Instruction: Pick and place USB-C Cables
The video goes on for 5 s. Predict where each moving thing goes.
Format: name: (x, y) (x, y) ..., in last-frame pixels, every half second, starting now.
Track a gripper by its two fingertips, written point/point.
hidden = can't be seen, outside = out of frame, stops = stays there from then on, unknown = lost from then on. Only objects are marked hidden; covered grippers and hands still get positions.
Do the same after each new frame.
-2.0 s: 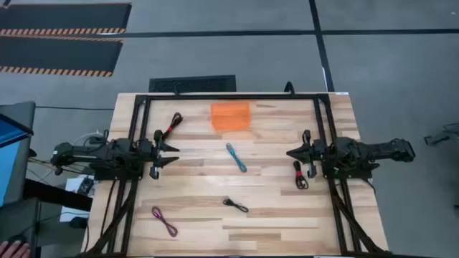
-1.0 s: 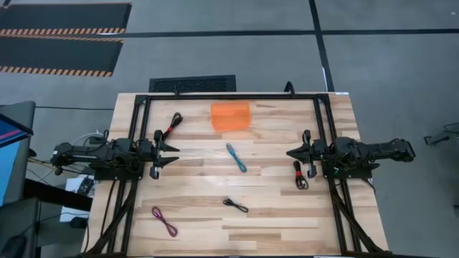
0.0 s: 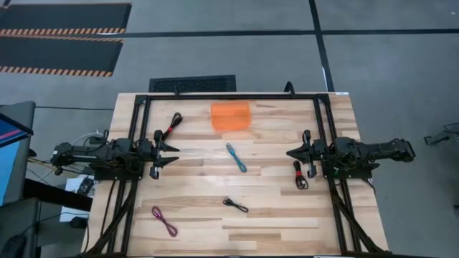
robot's left gripper: (180, 151)/(179, 157) (180, 151)/(179, 157) (180, 151)/(179, 157) (180, 151)/(179, 157) (179, 150)/(179, 156) (178, 145)/(179, 151) (178, 144)/(178, 150) (178, 139)/(179, 145) (178, 139)/(180, 145) (178, 136)/(180, 142) (173, 129)/(176, 135)
robot's right gripper: (287, 154)/(286, 153) (287, 154)/(286, 153) (287, 154)/(286, 153) (287, 154)/(286, 153) (287, 154)/(286, 153) (287, 154)/(286, 153) (287, 154)/(286, 152) (289, 143)/(289, 142) (291, 136)/(291, 135) (284, 143)/(284, 142) (274, 150)/(274, 148)

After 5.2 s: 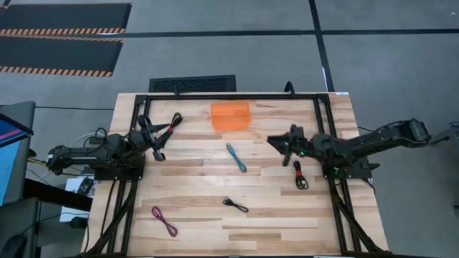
blue coiled cable: (236, 158) (236, 158) (236, 158) (237, 158) (239, 157) (240, 148) (237, 138) hidden (229, 115) stops
robot's right gripper: (266, 140)/(267, 137) (246, 128)/(249, 124) (239, 148)/(242, 144) (231, 152)/(236, 147) (231, 156)/(235, 151) (232, 148)/(232, 147) (223, 126)/(223, 126) (224, 113)/(224, 113) (222, 116)/(222, 116) (223, 116)/(223, 115) (224, 114)/(224, 112)

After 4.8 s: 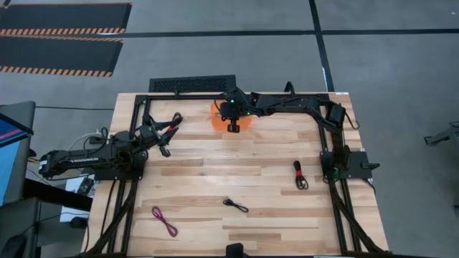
robot's left gripper: (175, 122)/(178, 127) (175, 122)/(178, 127) (176, 122)/(179, 128) (176, 123)/(179, 129) (177, 126)/(180, 132) (177, 126)/(180, 131) (179, 130)/(181, 136) (181, 134)/(182, 140) (184, 133)/(186, 142) (195, 133)/(197, 143) (213, 143)/(212, 154)
robot's right gripper: (223, 114)/(223, 113) (223, 115)/(224, 112) (228, 108)/(229, 106) (236, 102)/(237, 100) (250, 111)/(252, 109) (252, 130)/(254, 128) (224, 154)/(225, 152) (233, 149)/(234, 146) (251, 144)/(256, 138) (275, 156)/(281, 151) (290, 176)/(295, 171)

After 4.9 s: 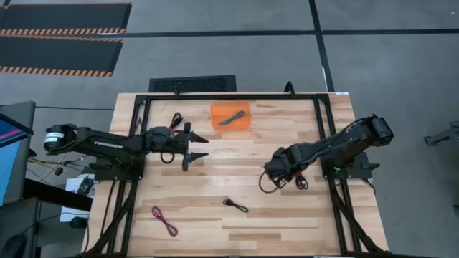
black cable with red strap: (301, 176) (300, 175) (300, 175) (300, 174) (297, 171) (295, 166) (295, 167) (295, 167) (292, 165) (281, 155) (264, 133)
robot's left gripper: (209, 142)/(209, 153) (224, 151)/(223, 162) (236, 163)/(234, 174) (236, 163)/(234, 174) (236, 161)/(235, 172) stops
robot's right gripper: (289, 173)/(294, 168) (302, 185)/(309, 180) (305, 192)/(311, 188) (302, 189)/(307, 185) (303, 183)/(309, 178) (297, 167)/(304, 164) (292, 162)/(303, 158) (290, 165)/(296, 161) (290, 164)/(292, 163) (274, 157)/(277, 156) (254, 120)/(256, 119)

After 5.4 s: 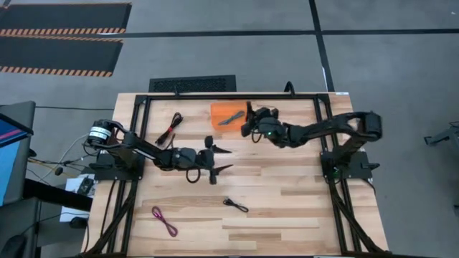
black cable with red strap: (250, 116) (247, 115) (244, 113) (240, 114) (235, 116) stops
robot's left gripper: (232, 152)/(234, 163) (228, 147)/(230, 158) (228, 147)/(230, 158) (229, 151)/(230, 162) (229, 151)/(230, 162) (228, 152)/(229, 163) (228, 152)/(229, 163) (227, 157)/(228, 167) (229, 169)/(228, 180) (228, 179)/(225, 191) (227, 179)/(225, 191)
robot's right gripper: (247, 111)/(249, 110) (239, 105)/(241, 103) (238, 107)/(239, 106) (237, 107)/(240, 106) (235, 109)/(242, 106) (242, 120)/(249, 115) (239, 142)/(245, 136) (239, 156)/(245, 148) (235, 184)/(236, 174) (235, 206)/(234, 197) (239, 211)/(238, 203)

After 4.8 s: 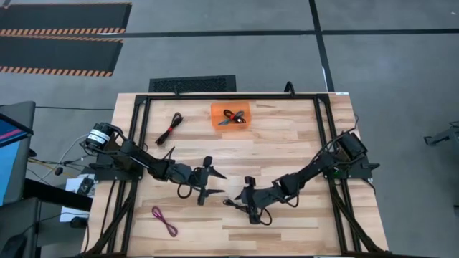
small black coiled cable: (235, 205) (235, 205) (236, 204) (238, 199) (239, 197) (238, 196) (234, 173) (232, 128) (233, 113) stops
robot's left gripper: (227, 179)/(226, 190) (227, 180)/(225, 191) (226, 180)/(224, 191) (223, 172)/(224, 183) (220, 172)/(222, 182) (219, 172)/(222, 182) (219, 172)/(221, 182) (218, 169)/(221, 179) stops
robot's right gripper: (235, 207)/(234, 199) (240, 210)/(239, 202) (245, 203)/(244, 201) (242, 189)/(242, 189) (240, 184)/(240, 181) (239, 208)/(237, 199) (233, 181)/(233, 180) (232, 124)/(232, 124) (233, 114)/(233, 114) stops

